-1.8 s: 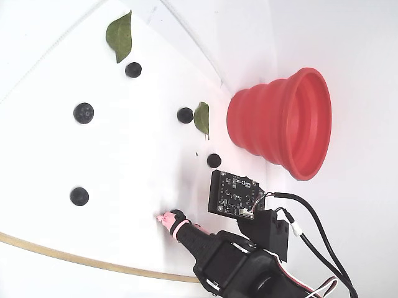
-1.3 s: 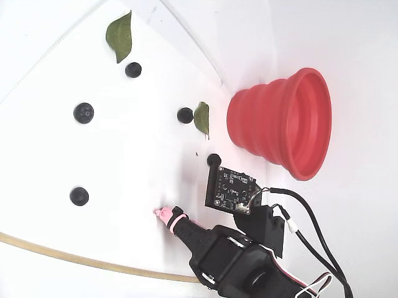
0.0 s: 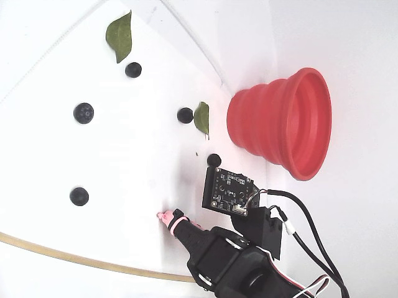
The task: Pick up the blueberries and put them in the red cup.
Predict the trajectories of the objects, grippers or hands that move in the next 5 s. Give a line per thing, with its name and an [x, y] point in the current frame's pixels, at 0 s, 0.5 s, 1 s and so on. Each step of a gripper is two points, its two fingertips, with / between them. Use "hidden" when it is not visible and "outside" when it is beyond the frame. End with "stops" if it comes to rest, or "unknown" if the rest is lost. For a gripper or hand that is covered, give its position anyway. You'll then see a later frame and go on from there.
black gripper with pink tips: [160, 215]/[181, 223] [172, 218]/[194, 227] [194, 214]/[216, 224] [220, 205]/[242, 216] [262, 185]/[276, 198] [283, 170]/[295, 184] [298, 158]/[309, 172] [312, 146]/[322, 166] [315, 142]/[325, 163] [317, 153]/[327, 169] [304, 174]/[316, 189]

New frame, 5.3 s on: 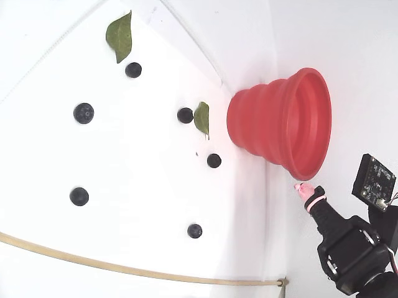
black gripper with pink tips: [297, 186]/[310, 201] [267, 210]/[282, 224] [247, 226]/[265, 239] [231, 231]/[251, 242] [211, 232]/[233, 242] [201, 228]/[223, 238] [194, 223]/[216, 235] [187, 222]/[209, 235] [180, 222]/[203, 235] stops

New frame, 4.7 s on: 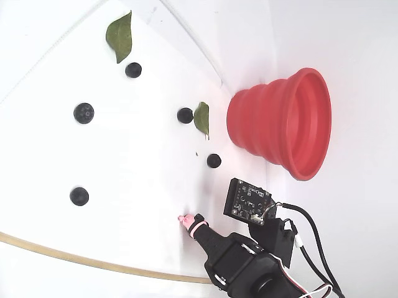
black gripper with pink tips: [181, 219]/[202, 233] [181, 219]/[201, 233] [181, 221]/[198, 233] [181, 223]/[196, 233] [186, 226]/[200, 236] [193, 228]/[207, 238] [212, 221]/[226, 232] [238, 208]/[251, 219] [265, 195]/[277, 207] [304, 170]/[314, 183] [318, 150]/[328, 164]

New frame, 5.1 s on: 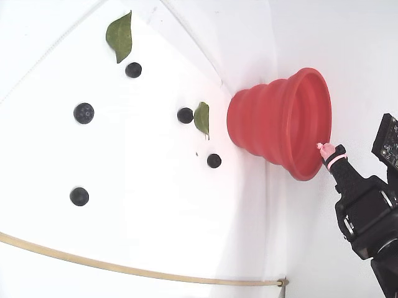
black gripper with pink tips: [320, 146]/[329, 160] [314, 142]/[324, 157] [309, 137]/[320, 152] [309, 127]/[322, 147] [297, 126]/[314, 149] [275, 130]/[299, 151] [248, 132]/[278, 150] [215, 132]/[248, 147] [189, 131]/[224, 146] [180, 122]/[213, 135] [173, 115]/[207, 129]

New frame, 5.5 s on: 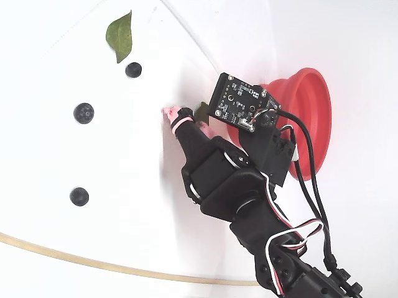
black gripper with pink tips: [166, 110]/[201, 125] [166, 104]/[200, 120] [164, 100]/[197, 115] [167, 101]/[193, 114] [174, 105]/[197, 117] [182, 109]/[201, 121] [193, 111]/[210, 124] [221, 110]/[236, 123] [248, 108]/[262, 123] [269, 110]/[282, 126] [284, 114]/[295, 130]

